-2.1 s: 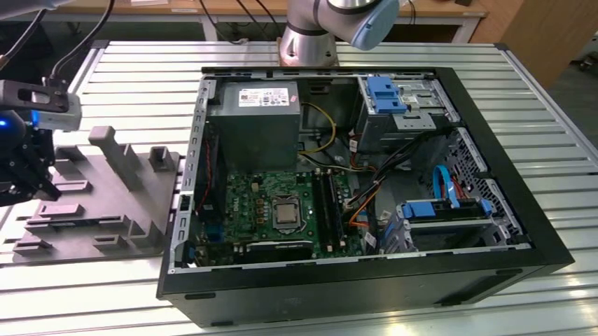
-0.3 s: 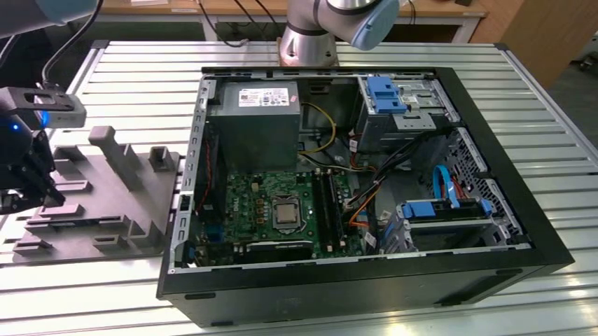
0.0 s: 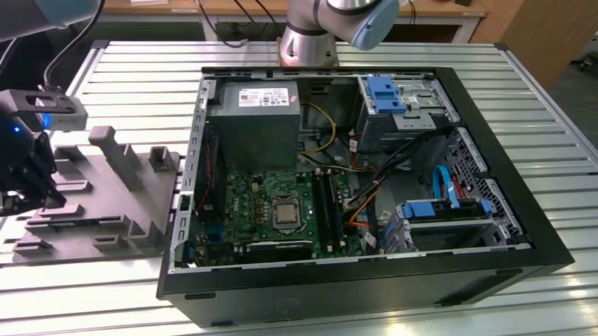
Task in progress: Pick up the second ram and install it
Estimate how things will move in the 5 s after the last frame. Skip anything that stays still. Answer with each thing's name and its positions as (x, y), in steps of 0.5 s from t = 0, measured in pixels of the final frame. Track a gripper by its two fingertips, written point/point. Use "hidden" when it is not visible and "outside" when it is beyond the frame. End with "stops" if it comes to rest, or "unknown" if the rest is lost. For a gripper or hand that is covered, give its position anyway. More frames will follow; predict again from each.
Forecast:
gripper: (65, 213)/(65, 213) (66, 214)/(66, 215) (68, 215)/(68, 216) (69, 217)/(69, 217) (68, 218)/(68, 218) (68, 218)/(68, 218) (68, 218)/(68, 219) (69, 220)/(69, 220) (69, 221)/(69, 221) stops

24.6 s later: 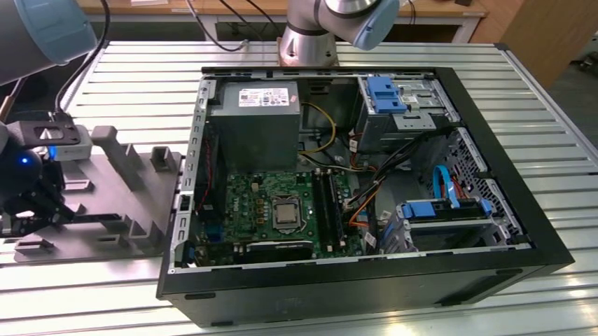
black RAM stick: (74, 219) (70, 216) (65, 212) (60, 208) (59, 207) (57, 206) (56, 204) (54, 203) (49, 198) (44, 194) (40, 189)
gripper: (74, 225)/(73, 226) (70, 222)/(69, 223) (66, 218)/(65, 220) (61, 215)/(61, 216) (58, 213)/(58, 214) (55, 210)/(55, 211) (55, 210)/(54, 211) (55, 209)/(54, 211) (51, 207)/(51, 208) (46, 202)/(45, 204) (39, 197)/(39, 199)

